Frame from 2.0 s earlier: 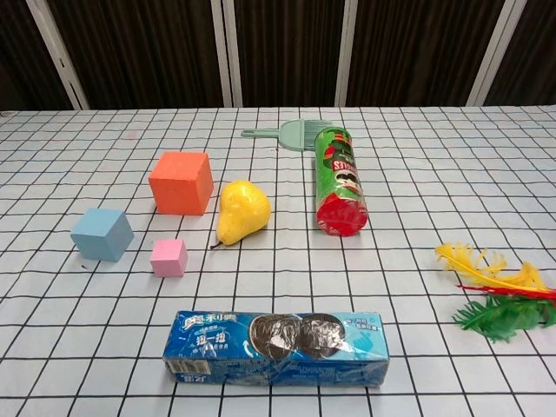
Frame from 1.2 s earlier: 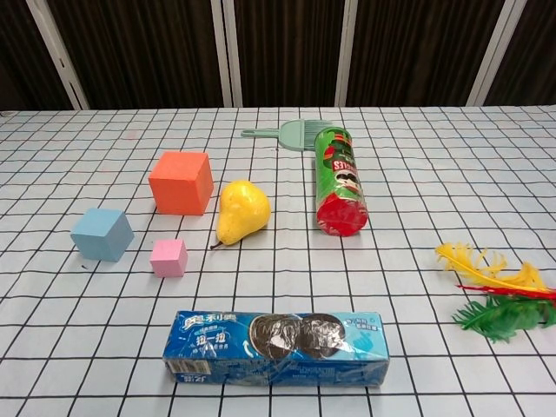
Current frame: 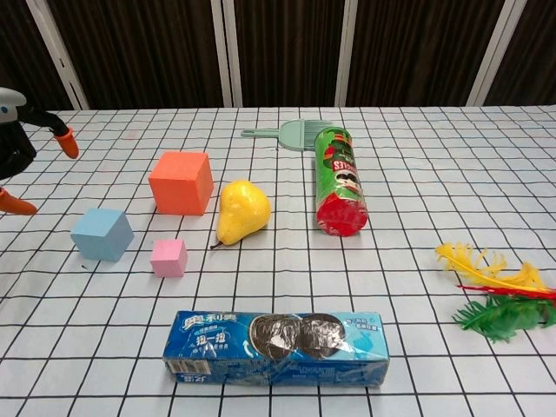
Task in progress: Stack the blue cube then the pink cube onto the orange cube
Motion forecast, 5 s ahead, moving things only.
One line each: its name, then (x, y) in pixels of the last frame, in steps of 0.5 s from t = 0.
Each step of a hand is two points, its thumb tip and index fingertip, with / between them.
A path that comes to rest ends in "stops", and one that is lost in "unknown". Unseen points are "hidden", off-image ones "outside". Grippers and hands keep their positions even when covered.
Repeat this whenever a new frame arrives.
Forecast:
blue cube: (103, 235) (103, 235) (103, 235) (103, 235) (103, 234) (92, 214) (89, 164) (123, 142) (155, 141) (172, 145) (174, 150)
robot hand: (36, 211)/(74, 157) (57, 234)/(93, 185) (72, 242)/(104, 199) (81, 243)/(109, 207) (87, 241)/(111, 211) (77, 222)/(99, 193) (73, 172)/(93, 141) (112, 148)/(127, 121) (146, 146)/(159, 121) (164, 150)/(177, 126) (164, 154)/(182, 124)

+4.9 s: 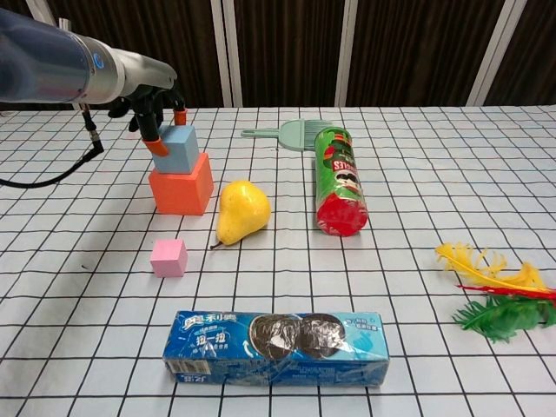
pink cube: (169, 258) (169, 258) (169, 258) (169, 258) (169, 258) (169, 258) (169, 258) (168, 259) (166, 250) (143, 145) (156, 113)
robot hand: (166, 154)/(181, 129) (158, 155)/(189, 100) (63, 165)/(110, 109) (93, 236)/(131, 191) (137, 271)/(167, 231) (157, 273)/(183, 238) (156, 273)/(179, 241) (160, 268)/(178, 245) (159, 258)/(176, 236) (135, 153)/(150, 129) (150, 117)/(163, 98)

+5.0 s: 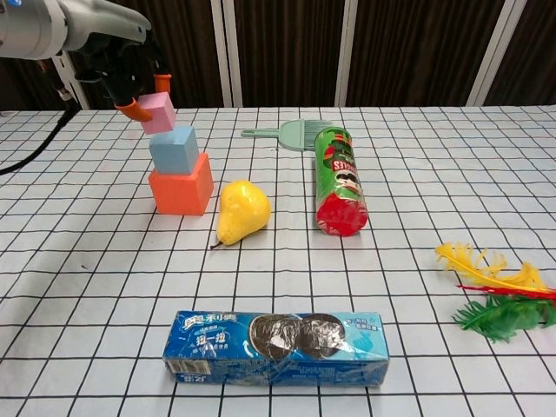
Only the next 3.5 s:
pink cube: (156, 113) (159, 117) (162, 119) stops
robot hand: (150, 117)/(163, 98) (153, 121)/(165, 103) (157, 124)/(168, 107) (160, 125)/(171, 109) (163, 127)/(173, 110) (160, 130)/(179, 96) (113, 119)/(146, 66) (48, 98)/(87, 43)

